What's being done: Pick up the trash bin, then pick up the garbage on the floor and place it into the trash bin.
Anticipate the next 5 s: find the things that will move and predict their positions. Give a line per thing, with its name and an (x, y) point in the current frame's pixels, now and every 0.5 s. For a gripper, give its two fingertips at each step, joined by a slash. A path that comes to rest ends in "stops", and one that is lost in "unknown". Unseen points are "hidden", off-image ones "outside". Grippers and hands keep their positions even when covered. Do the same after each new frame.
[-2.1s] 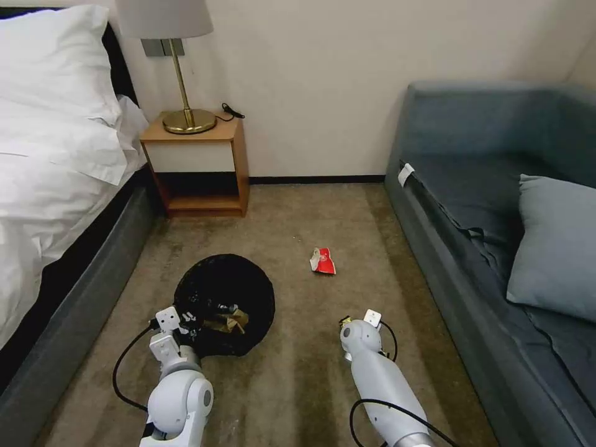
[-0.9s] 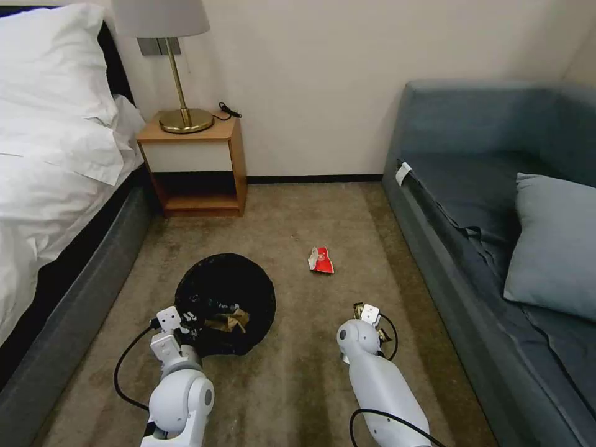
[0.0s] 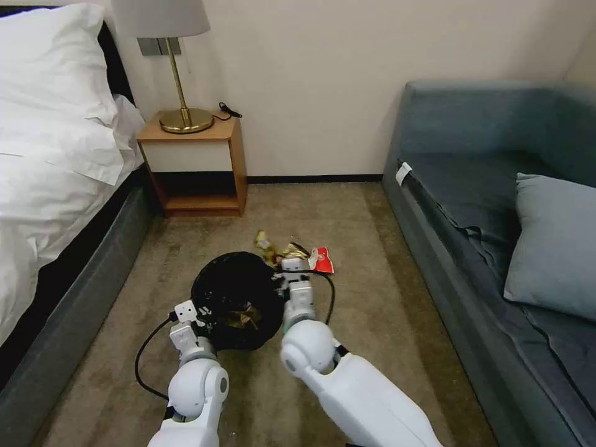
trash bin with black liner: (237, 302) (241, 299) (243, 299) (238, 296) (229, 290) (225, 290) (226, 276) (225, 274) (223, 274) (219, 275) (218, 277)
gold foil wrapper: (279, 253) (244, 273) (237, 291) (224, 301) (217, 295) (216, 293) (217, 276) (216, 275) (214, 274) (210, 276) (209, 277)
crushed red and white paper cup: (321, 261) (321, 261) (321, 261) (321, 261) (321, 261) (321, 261) (321, 261) (321, 261) (321, 265) (321, 270) (323, 280)
robot's left gripper: (196, 304)/(197, 304) (199, 302)/(200, 302) (201, 301)/(202, 301) (196, 300)/(197, 300) (187, 292)/(188, 292) (180, 285)/(180, 285) (184, 270)/(184, 270) (183, 269)/(183, 269) (181, 269)/(182, 268) (176, 270)/(177, 270) (175, 272)/(176, 272)
robot's right gripper: (289, 260)/(289, 260) (251, 276)/(251, 276) (252, 280)/(239, 284) (289, 250)/(256, 255) (360, 247)/(324, 248) (368, 260)/(332, 261) (375, 265)/(339, 266) (371, 262)/(337, 263) stops

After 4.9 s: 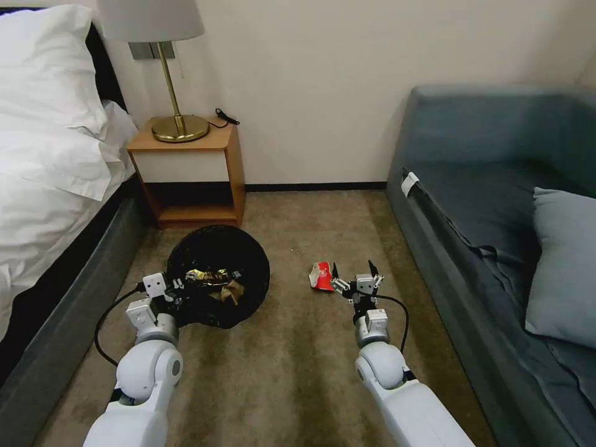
trash bin with black liner: (218, 277) (219, 277) (219, 278) (221, 280) (224, 283) (226, 287) (227, 291) (228, 290) (226, 289) (229, 291) (232, 293)
gold foil wrapper: (209, 277) (209, 277) (210, 278) (212, 280) (215, 283) (216, 287) (218, 291) (219, 289) (216, 288) (219, 291) (222, 294)
crushed red and white paper cup: (322, 277) (324, 289) (325, 302) (327, 315) (329, 322) (328, 321) (328, 320) (328, 319) (331, 318) (316, 248) (256, 225)
robot's left gripper: (175, 272)/(176, 272) (175, 272)/(176, 272) (177, 274)/(177, 274) (179, 276)/(179, 276) (183, 276)/(183, 276) (184, 279)/(184, 279) (185, 287)/(186, 287) (185, 285)/(186, 285) (183, 285)/(184, 285) (186, 287)/(187, 287) (189, 290)/(190, 290)
robot's right gripper: (369, 263)/(334, 265) (367, 263)/(332, 265) (365, 264)/(330, 266) (361, 265)/(326, 269) (345, 275)/(312, 283) (326, 297)/(297, 305) (336, 315)/(308, 322) (333, 317)/(319, 320) (330, 319)/(330, 319) (318, 258)/(318, 258) (260, 228)/(259, 228)

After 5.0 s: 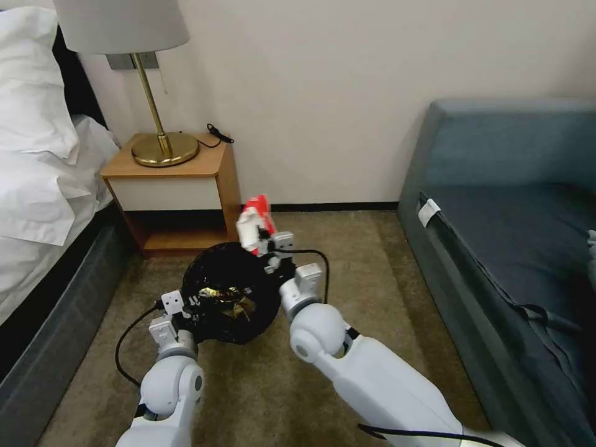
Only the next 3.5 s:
trash bin with black liner: (232, 293) (232, 290) (233, 288) (231, 286) (217, 278) (203, 281) (192, 281) (190, 281)
gold foil wrapper: (222, 294) (223, 291) (224, 286) (224, 285) (217, 281) (212, 286) (202, 283) (199, 282)
crushed red and white paper cup: (256, 225) (224, 270) (221, 302) (220, 300) (212, 294) (206, 294) (197, 288) (195, 286)
robot's left gripper: (189, 290)/(190, 290) (189, 287)/(190, 287) (191, 285)/(192, 285) (191, 285)/(191, 285) (176, 280)/(176, 280) (170, 294)/(171, 294) (160, 295)/(172, 283) (151, 256)/(181, 247)
robot's right gripper: (260, 228)/(259, 228) (223, 275)/(223, 275) (242, 281)/(230, 285) (311, 237)/(277, 238) (324, 245)/(287, 244) (312, 250)/(275, 251) (312, 250)/(276, 253) (333, 245)/(297, 246)

